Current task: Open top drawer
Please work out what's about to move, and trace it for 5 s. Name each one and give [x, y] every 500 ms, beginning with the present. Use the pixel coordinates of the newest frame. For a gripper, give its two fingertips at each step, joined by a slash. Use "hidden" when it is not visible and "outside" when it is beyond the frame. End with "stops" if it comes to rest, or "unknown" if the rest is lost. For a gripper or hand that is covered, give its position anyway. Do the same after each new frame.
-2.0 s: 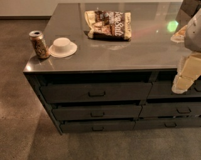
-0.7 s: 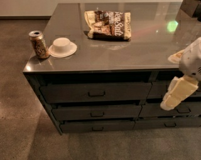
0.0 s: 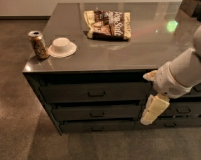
robot gripper with yellow fingers: [144, 77]/[143, 123] [125, 80]/[126, 124] [115, 83]/[117, 123] [110, 86]/[112, 123] [106, 88]/[109, 123] [103, 90]/[107, 124] [100, 91]/[102, 125] [96, 92]/[98, 125] [93, 92]/[94, 124] [91, 93]/[91, 119] [91, 94]/[89, 110]

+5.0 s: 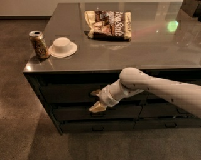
dark gray drawer with metal handle: [96, 91] [96, 95] [96, 96] [96, 98] [96, 98] [96, 98] [96, 97] [96, 101] stops
robot gripper with yellow fingers: [91, 94]/[89, 110] [90, 101]/[90, 109] [90, 103]/[90, 109] [90, 106]/[92, 121] [93, 105]/[95, 130] [96, 103]/[97, 135] [98, 103]/[95, 130] [97, 114]/[97, 123] [97, 118]/[97, 122] [97, 118]/[98, 125] [98, 117]/[98, 135]

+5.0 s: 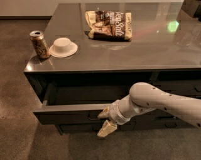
dark gray drawer with metal handle: [96, 103] [97, 102] [97, 103] [97, 105] [96, 109] [97, 109] [97, 109] stops
robot gripper with yellow fingers: [98, 117]/[98, 135] [99, 114]/[101, 145] [100, 117]/[101, 143] [100, 123]/[100, 135] [100, 131]/[101, 135] [100, 130]/[101, 134] [100, 131]/[101, 135] [103, 128]/[104, 139] [112, 122]/[116, 152] [117, 115]/[121, 159] [114, 108]/[117, 158]

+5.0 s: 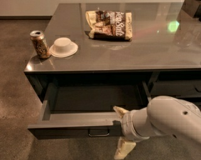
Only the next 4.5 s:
dark gray drawer with metal handle: [97, 111] [97, 111] [97, 111] [97, 111] [97, 112] [97, 113] [97, 114] [97, 118] stops
robot gripper with yellow fingers: [114, 108]/[117, 158] [111, 107]/[114, 152] [110, 111]/[111, 143] [111, 116]/[111, 139] [114, 117]/[113, 145] [116, 118]/[116, 151] [118, 120]/[116, 149] [118, 129]/[118, 148] [119, 129]/[118, 151] [119, 125]/[118, 155]

